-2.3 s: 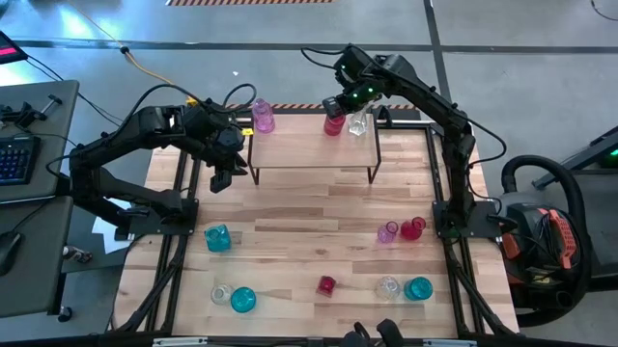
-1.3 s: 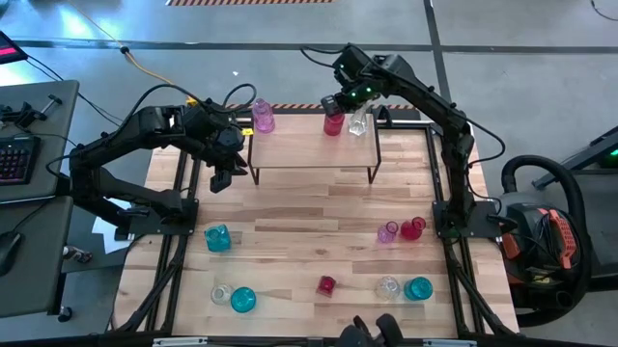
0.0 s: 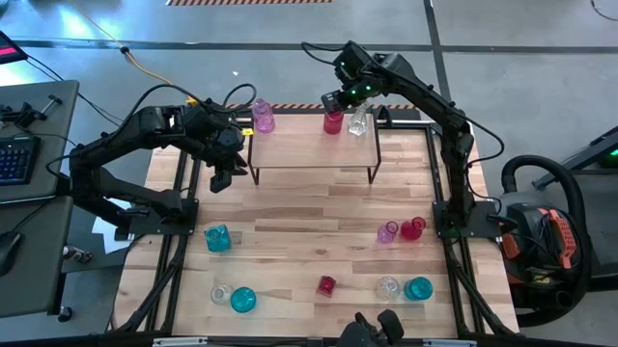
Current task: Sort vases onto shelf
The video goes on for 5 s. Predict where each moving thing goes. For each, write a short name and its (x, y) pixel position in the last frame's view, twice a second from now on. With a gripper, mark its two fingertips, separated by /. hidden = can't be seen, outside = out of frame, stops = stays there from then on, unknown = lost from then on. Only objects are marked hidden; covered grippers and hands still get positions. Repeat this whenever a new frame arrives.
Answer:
robot's right gripper: (335, 107)/(341, 104) (335, 107)/(342, 104) (335, 104)/(345, 101) (336, 102)/(345, 98) (333, 99)/(342, 95) (332, 104)/(342, 100) (331, 107)/(340, 103) (333, 105)/(342, 101) (332, 103)/(343, 99) (338, 132)/(348, 127) (332, 168)/(344, 163)

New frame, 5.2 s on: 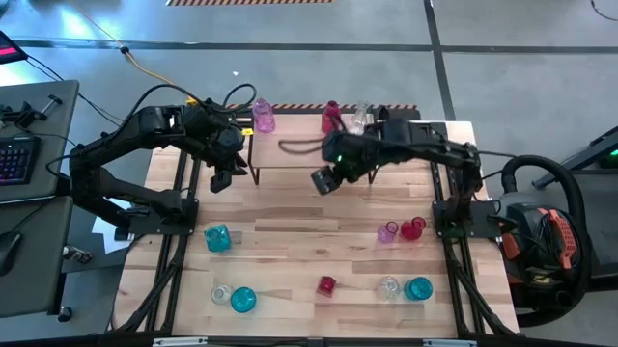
robot's right gripper: (323, 183)/(334, 177) (329, 211)/(343, 208) (347, 244)/(362, 245) (387, 266)/(402, 265) (417, 277)/(432, 274) (427, 284)/(441, 281) (431, 285)/(445, 281) (428, 288)/(442, 285) (426, 286)/(441, 283) (425, 282)/(433, 281) (429, 284)/(430, 284)

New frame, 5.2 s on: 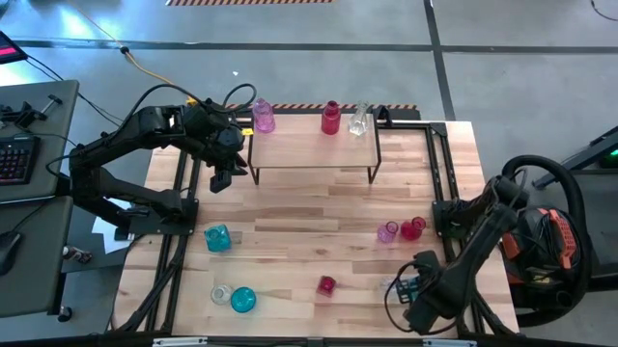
teal glass bottle vase: (417, 287) (405, 269) (394, 251) (376, 232) (350, 209) (326, 185) (319, 170) (333, 194) (342, 225) (342, 246) hidden
robot's right gripper: (429, 285)/(429, 285) (428, 266)/(428, 266) (410, 246)/(410, 246) (385, 225)/(385, 225) (357, 200)/(357, 200) (329, 177)/(329, 177) (317, 151)/(318, 151) (322, 153)/(322, 153) (328, 172)/(328, 172) (326, 196)/(328, 195) (344, 240)/(351, 235)

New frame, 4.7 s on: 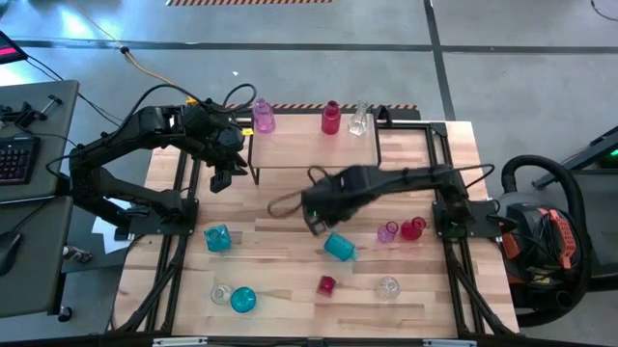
teal glass bottle vase: (341, 248) hidden (352, 224) (356, 224) (350, 232) (345, 240) stops
robot's right gripper: (331, 220)/(337, 216) (354, 242)/(361, 237) (364, 237)/(371, 232) (373, 209)/(379, 203) (369, 217)/(373, 211) (365, 227)/(369, 220) (349, 239)/(356, 229) (343, 244)/(353, 228) (344, 246)/(356, 228) (344, 245)/(355, 232) (345, 245)/(354, 236)

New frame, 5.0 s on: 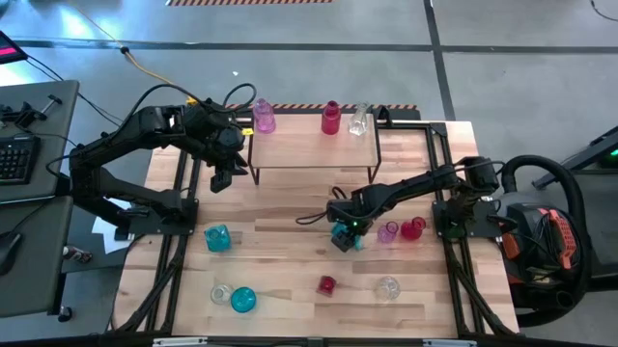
teal glass bottle vase: (347, 236) (345, 240) (343, 243) (342, 247) (350, 261) (357, 271) (357, 276) (355, 275) (358, 278) stops
robot's right gripper: (345, 245)/(354, 236) (339, 241)/(349, 234) (329, 239)/(339, 236) (338, 250)/(350, 249) (347, 263)/(362, 262) (352, 277)/(369, 275) (348, 279)/(364, 277) (347, 278)/(363, 276) (349, 281)/(367, 279) stops

